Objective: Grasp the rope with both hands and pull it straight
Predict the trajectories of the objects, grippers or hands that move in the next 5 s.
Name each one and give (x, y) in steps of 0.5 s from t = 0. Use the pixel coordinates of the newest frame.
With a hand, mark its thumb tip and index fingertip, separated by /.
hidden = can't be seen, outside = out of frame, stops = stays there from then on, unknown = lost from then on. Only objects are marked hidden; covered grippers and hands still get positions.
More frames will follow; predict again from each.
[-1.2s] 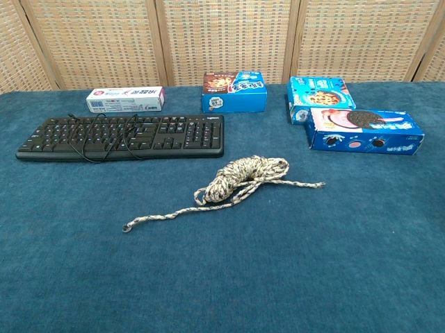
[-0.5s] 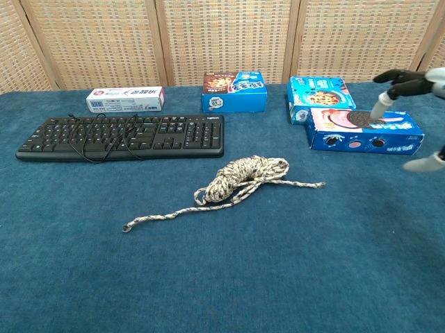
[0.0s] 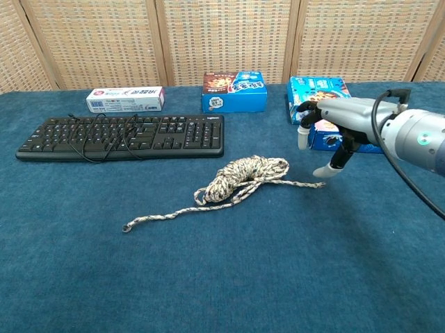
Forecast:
left robot hand: outside outside outside outside outside outside outside (44, 207)/(67, 170) (109, 212)/(123, 189) (137, 230)/(151, 209) (144, 228)/(155, 212)
right robot hand: (315, 173)/(302, 148) (306, 182)/(298, 166) (307, 188)/(303, 176) (311, 189)/(308, 181) (311, 189)/(310, 183) (311, 187)/(310, 183) (310, 185)/(309, 181) (308, 188)/(308, 183) (307, 190)/(306, 186) (306, 192)/(305, 188) (305, 193)/(304, 189)

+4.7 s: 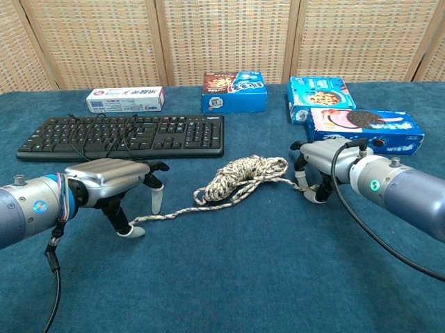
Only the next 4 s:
bundled speckled rope: (239, 179) (239, 179) (239, 179) (240, 179) (240, 179) (240, 180) (233, 177) (224, 168) (221, 171)
blue and pink Oreo box: (364, 131) (364, 131) (364, 131) (364, 131) (364, 131) (364, 131) (367, 131) (375, 129) (375, 129)
left robot hand: (143, 232)/(156, 212) (145, 225)/(155, 212) (145, 223)/(152, 213) (146, 221)/(150, 214) (146, 220)/(149, 215) (140, 214)/(141, 210) (104, 191)/(106, 187) (38, 164)/(40, 160) (16, 163)/(18, 159)
right robot hand: (305, 193)/(305, 189) (305, 193)/(304, 189) (306, 193)/(305, 189) (307, 192)/(306, 188) (307, 192)/(307, 188) (307, 192)/(307, 188) (319, 187)/(318, 182) (360, 169)/(360, 165) (392, 166)/(391, 162)

